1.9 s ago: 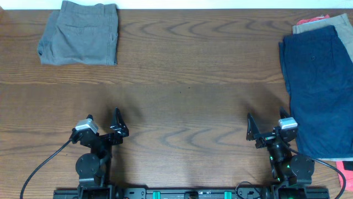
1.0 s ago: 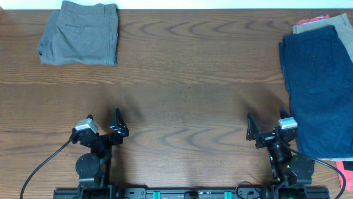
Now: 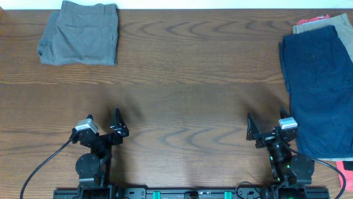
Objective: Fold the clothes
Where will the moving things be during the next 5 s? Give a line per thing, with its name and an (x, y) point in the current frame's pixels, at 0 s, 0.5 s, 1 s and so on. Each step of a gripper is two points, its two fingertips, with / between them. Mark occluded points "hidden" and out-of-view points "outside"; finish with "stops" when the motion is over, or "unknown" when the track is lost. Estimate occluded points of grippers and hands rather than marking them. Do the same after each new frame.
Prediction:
navy blue shorts: (321, 91) (321, 91) (321, 91) (321, 91) (321, 91) (321, 91) (321, 91) (321, 91) (321, 91) (314, 90) (298, 86)
right gripper: (249, 114)/(282, 108) (243, 120)/(272, 112) (233, 121)/(252, 107) (252, 81)/(277, 72) (270, 36)/(295, 30) (265, 43)/(286, 40) (265, 56)/(283, 51) (271, 57)/(286, 52) (277, 56)/(285, 53) (276, 49)/(278, 48) (264, 36)/(267, 34)

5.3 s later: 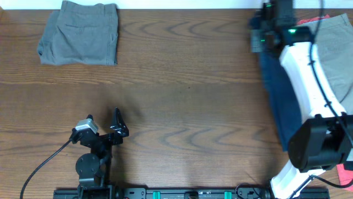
navy blue shorts: (288, 84) (238, 95) (205, 105) (205, 105) (205, 105) (205, 105) (205, 104) (204, 98) (203, 93) stops
right gripper: (257, 28)/(260, 27) (194, 55)/(200, 51) (171, 93)/(184, 84) (242, 72)/(243, 85) (261, 90)/(258, 104) (258, 99)/(254, 113) (260, 99)/(259, 103) (259, 91)/(258, 95) (260, 81)/(258, 87) (265, 64)/(261, 77) (277, 47)/(271, 62)

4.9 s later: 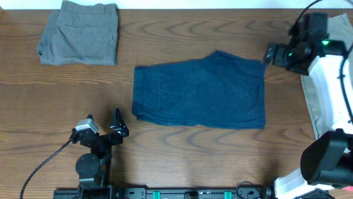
navy blue shorts: (203, 93) (203, 93) (203, 93) (203, 93) (203, 93) (203, 93) (203, 93) (200, 94) (192, 96) (175, 95) (181, 91)
left gripper: (90, 116)/(117, 109) (90, 116)/(117, 109) (114, 114)/(133, 112) (125, 89)/(136, 97) (132, 71)/(137, 86) (135, 70)/(140, 85) (141, 76)/(146, 91) (141, 81)/(146, 93) (133, 85)/(136, 92) (122, 72)/(123, 76) (155, 66)/(155, 69)
right gripper: (270, 47)/(265, 62) (303, 45)/(296, 62) stops

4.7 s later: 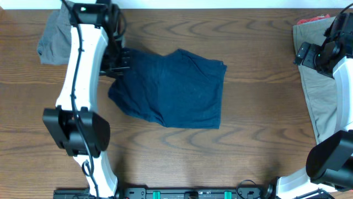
navy blue shorts: (171, 90) (188, 92) (193, 92) (194, 93) (195, 93) (195, 93) (198, 97) (201, 101) stops
left gripper: (127, 60)/(127, 64) (173, 69)/(173, 72) (199, 83)/(197, 86) (205, 91)/(204, 94) (203, 91)/(213, 102) (217, 101)/(220, 104) (224, 107)/(226, 110) (228, 103)/(234, 110) (225, 83)/(232, 91) (226, 81)/(232, 87) (194, 76)/(196, 89)

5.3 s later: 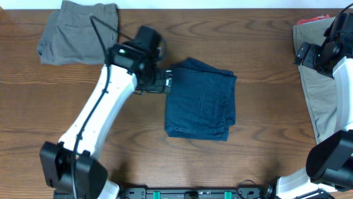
navy blue shorts: (201, 101) (201, 101) (198, 101) (185, 88) (140, 49) (111, 34) (104, 32) (99, 33) (95, 36) stops
folded grey shorts: (79, 35) (79, 35) (79, 35) (79, 35) (79, 35) (79, 35) (79, 35) (77, 35) (74, 36) stops
left gripper: (170, 73)/(169, 90) (175, 87)/(177, 103) (174, 95)/(178, 107) (163, 82)/(163, 85) (130, 44)/(131, 48) (103, 31)/(104, 35) (90, 29)/(90, 33) (79, 31)/(80, 35) (69, 35)/(70, 39) (65, 39)/(65, 43) (65, 42)/(66, 47)

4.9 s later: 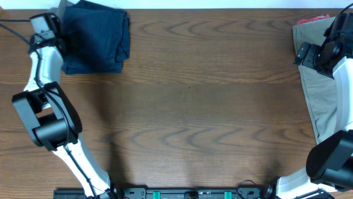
navy blue shorts: (94, 39) (94, 38) (92, 35) (90, 32) (87, 29) (86, 30) (85, 32) (85, 33) (82, 34) (79, 35) (79, 35)
left gripper: (64, 41)/(65, 45) (68, 45)/(72, 53) (68, 35)/(71, 42) (68, 25)/(70, 30) (64, 18)/(66, 22) (64, 18)/(65, 22) (63, 19)/(65, 23) (62, 20)/(63, 24) (53, 22)/(56, 27) (47, 24)/(51, 31) (82, 39)/(87, 51)

